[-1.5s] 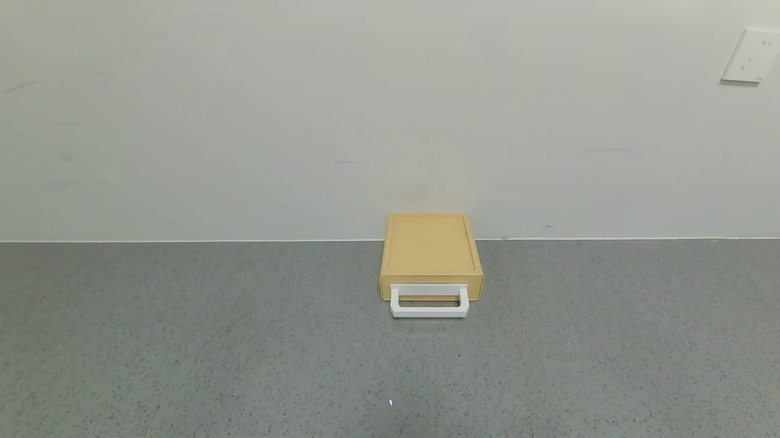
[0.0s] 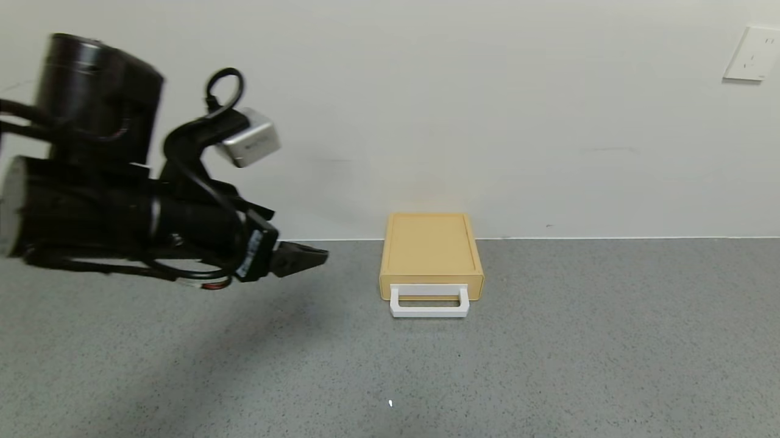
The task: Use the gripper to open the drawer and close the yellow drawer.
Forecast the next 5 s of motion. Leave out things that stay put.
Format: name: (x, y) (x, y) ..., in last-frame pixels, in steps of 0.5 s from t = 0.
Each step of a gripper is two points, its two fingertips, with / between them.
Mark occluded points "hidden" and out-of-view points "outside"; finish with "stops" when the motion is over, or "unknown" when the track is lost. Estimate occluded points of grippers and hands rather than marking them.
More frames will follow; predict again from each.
yellow drawer with white handle: (431, 264) (431, 264) (431, 264) (431, 264) (431, 264) (431, 264) (431, 266) (432, 270) (433, 281) (434, 294) (435, 305)
robot's left gripper: (269, 221)/(320, 260) (395, 263)/(436, 307) (419, 293)/(455, 336) (412, 305)/(446, 345) (412, 302)/(445, 341) (409, 307)/(441, 345) (409, 311)/(441, 349) (409, 320)/(442, 359) (409, 338)/(444, 381) (406, 354)/(443, 401) (406, 368)/(446, 419)

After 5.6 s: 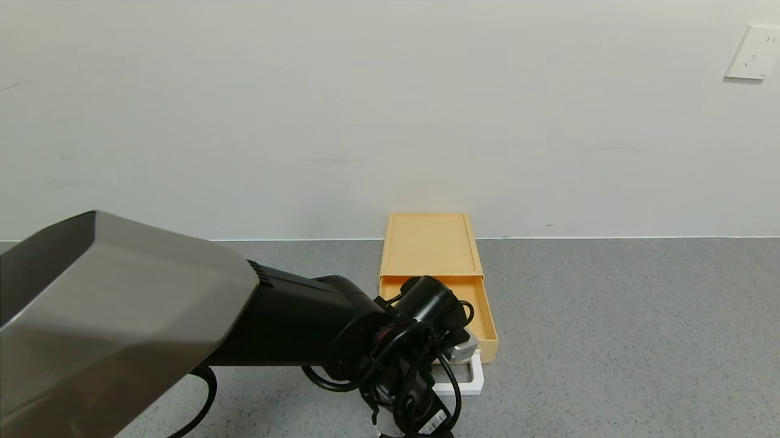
yellow drawer with white handle: (436, 320) (437, 329) (437, 338) (438, 346) stops
robot's left gripper: (406, 386)/outside (406, 402)/outside (404, 410)/outside (403, 409)/outside (388, 347)/(441, 408) (296, 267)/(364, 291) (260, 253)/(331, 264) (260, 254)/(330, 266) (303, 282)/(375, 294) (368, 342)/(442, 353) (395, 381)/(471, 397)

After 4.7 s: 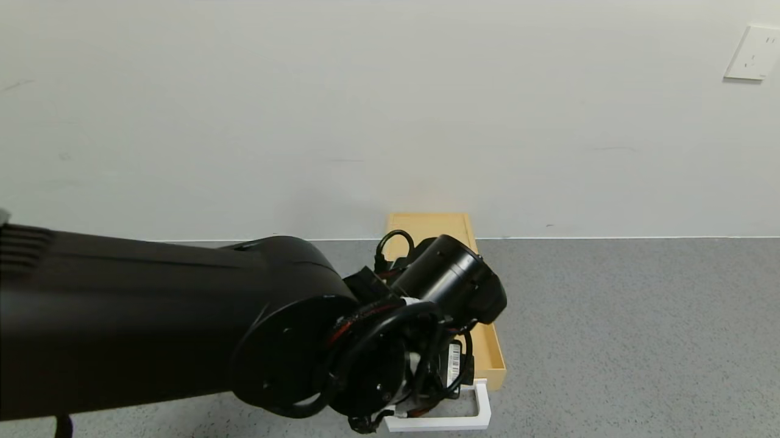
robot's left gripper: (383, 358)/(458, 368) (402, 392)/(478, 405) (409, 412)/(484, 430) (430, 415)/outside (418, 408)/outside (417, 406)/outside (421, 398)/outside (420, 404)/outside (421, 397)/outside (422, 400)/outside (419, 393)/outside

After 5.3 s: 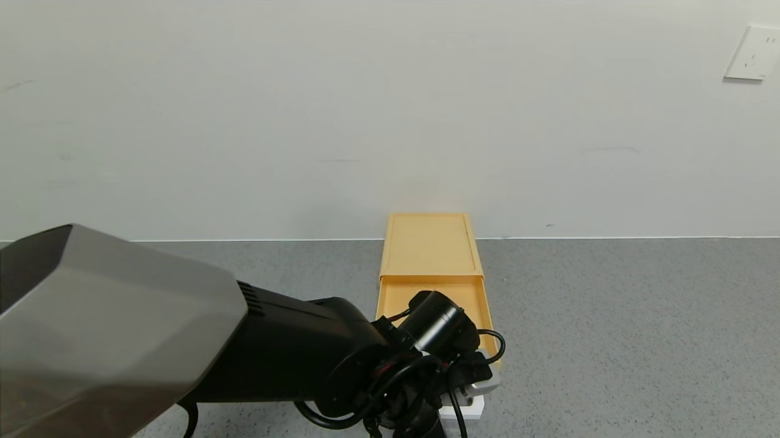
yellow drawer with white handle: (436, 336) (435, 330) (434, 325) (434, 314) (434, 304) (434, 295) (432, 284) (431, 275) (431, 270) stops
robot's left gripper: (418, 385)/outside (424, 376)/outside (422, 368)/(446, 436) (427, 358)/(451, 422) (427, 344)/(452, 404) (427, 331)/(452, 386) (427, 317)/(451, 369) (425, 304)/(450, 353) (426, 298)/(450, 345) (424, 293)/(448, 339) (424, 292)/(447, 339)

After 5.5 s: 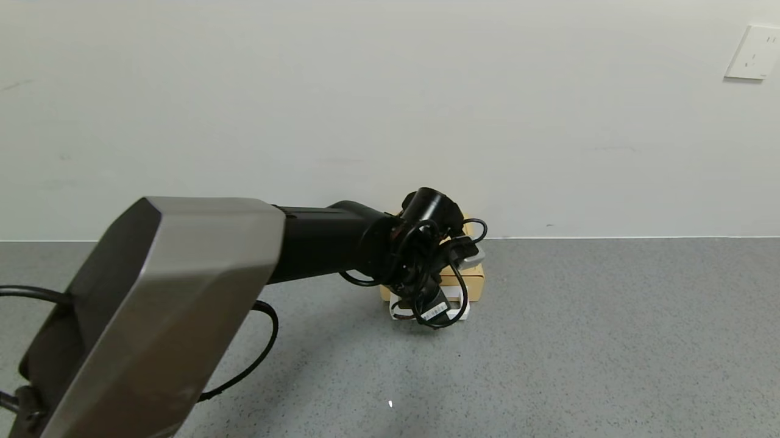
robot's left gripper: (418, 273)/(445, 320) (375, 240)/(417, 286) (260, 215)/(319, 251) (148, 225)/(229, 252) (13, 258)/(118, 280) outside/(12, 326) outside outside outside outside outside

